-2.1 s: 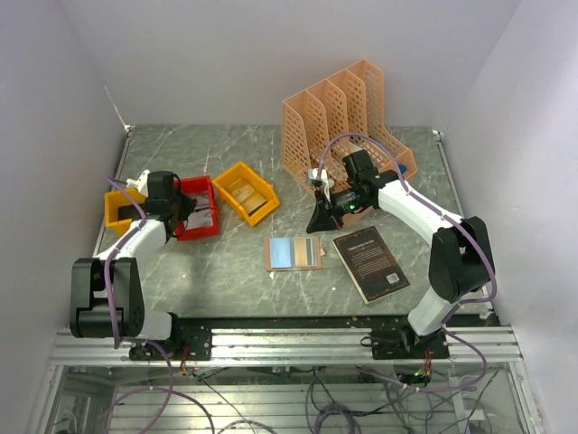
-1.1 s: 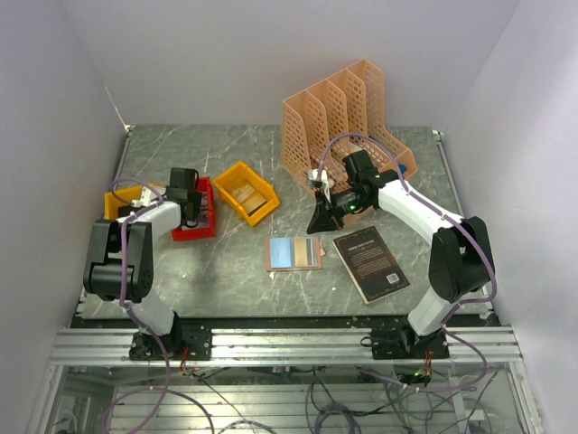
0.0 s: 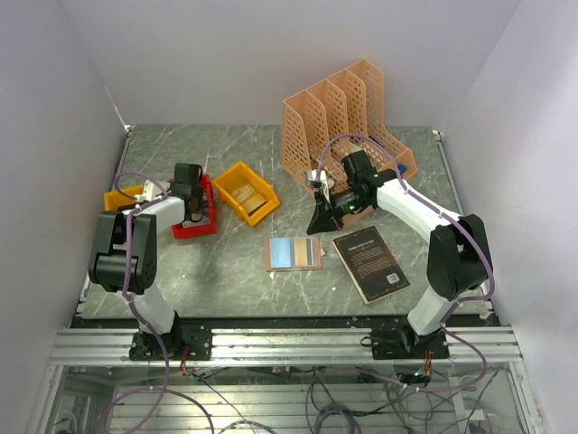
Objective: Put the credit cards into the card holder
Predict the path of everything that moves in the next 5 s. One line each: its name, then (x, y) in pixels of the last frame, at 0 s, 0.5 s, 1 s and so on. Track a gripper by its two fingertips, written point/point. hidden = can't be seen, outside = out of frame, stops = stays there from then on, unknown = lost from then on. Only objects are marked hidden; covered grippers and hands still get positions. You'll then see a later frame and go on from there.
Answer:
robot's left gripper: (195, 202)/(197, 193) (194, 189)/(195, 184) (194, 198)/(195, 190) (195, 204)/(197, 193) (196, 202)/(197, 192) (196, 195)/(197, 189) (194, 188)/(195, 184) (191, 188)/(192, 184) (190, 187)/(190, 183) (187, 180)/(187, 177) (186, 182)/(187, 177)

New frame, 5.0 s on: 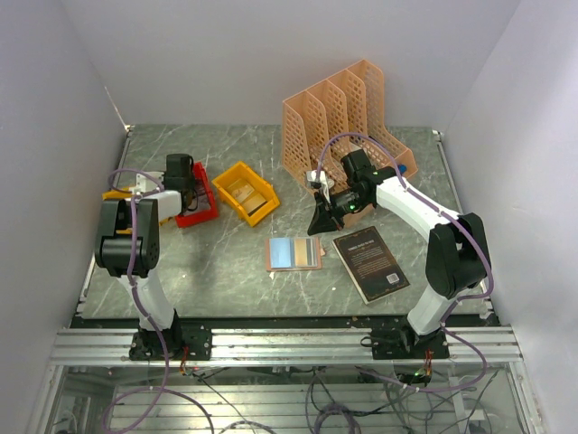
silver credit card: hidden (191, 179) (188, 175) (188, 164) (222, 175) (271, 219) (293, 235) (298, 226) (292, 214) (294, 214) (300, 213)
robot's left gripper: (187, 183)/(187, 177) (186, 178)/(186, 178) (181, 170)/(181, 170) (187, 166)/(187, 166) (223, 181)/(223, 181) (268, 225)/(268, 225) (291, 243)/(291, 243) (296, 231)/(296, 231) (288, 220)/(288, 220) (290, 216)/(290, 216) (296, 216)/(296, 216)
robot's right gripper: (308, 233)/(308, 232) (309, 233)/(308, 232) (309, 234)/(309, 233) (309, 233)/(309, 232) (313, 228)/(312, 226) (324, 223)/(323, 207) (320, 234)/(318, 215) (314, 234)/(311, 222) (314, 225)/(313, 218) (315, 224)/(313, 218) (312, 229)/(309, 223)

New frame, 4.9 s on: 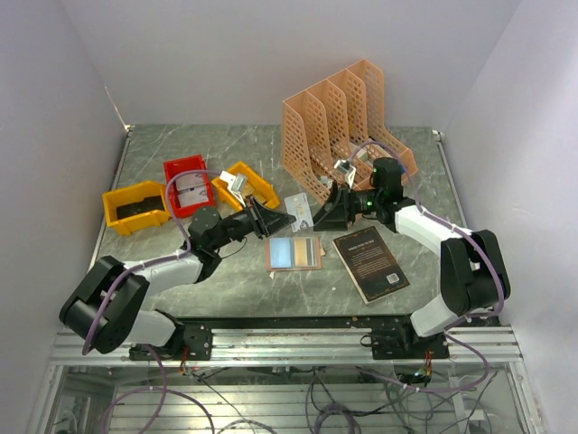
silver credit card: (299, 212) (303, 216) (303, 219) (303, 223) (299, 221) (297, 227) (297, 229) (297, 230) (296, 234) (291, 251) (287, 251)
robot's left gripper: (294, 217)/(294, 217) (299, 221)/(299, 221) (300, 224)/(301, 224) (295, 213)/(297, 216) (293, 215)/(294, 216) (286, 214)/(289, 217) (286, 222)/(288, 224) (288, 222)/(289, 223) (288, 227)/(288, 227) (283, 246)/(283, 246) (278, 242)/(278, 242)
robot's right gripper: (313, 227)/(311, 221) (310, 231)/(308, 228) (308, 233)/(308, 232) (307, 237)/(306, 236) (304, 233)/(303, 232) (302, 241)/(301, 240) (302, 242)/(301, 241) (301, 242)/(301, 241) (303, 244)/(301, 239) (319, 246)/(322, 225) (313, 252)/(318, 234)

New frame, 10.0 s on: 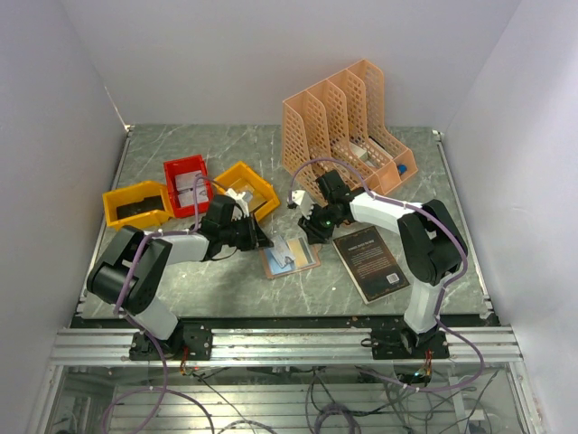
silver credit card: (281, 250) (280, 250) (280, 250) (280, 250) (282, 252) (286, 256) (287, 257) stops

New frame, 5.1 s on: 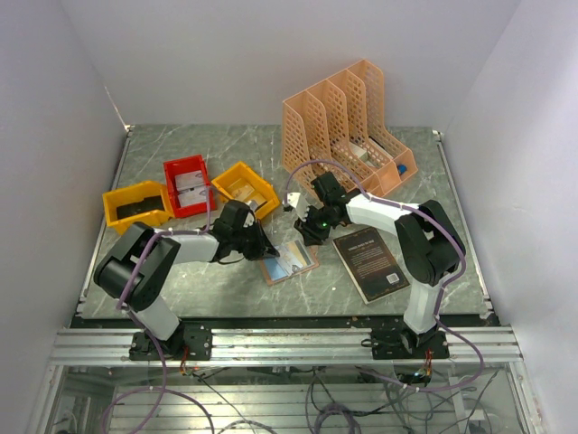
robot's right gripper: (305, 245)/(307, 238) (304, 245)/(306, 238) (304, 245)/(306, 238) (305, 250)/(309, 235) (290, 262)/(289, 259) (280, 271)/(280, 268) (280, 268)/(279, 265) (283, 264)/(283, 260) (289, 258)/(288, 255) (301, 239)/(302, 234) (314, 239)/(315, 237)

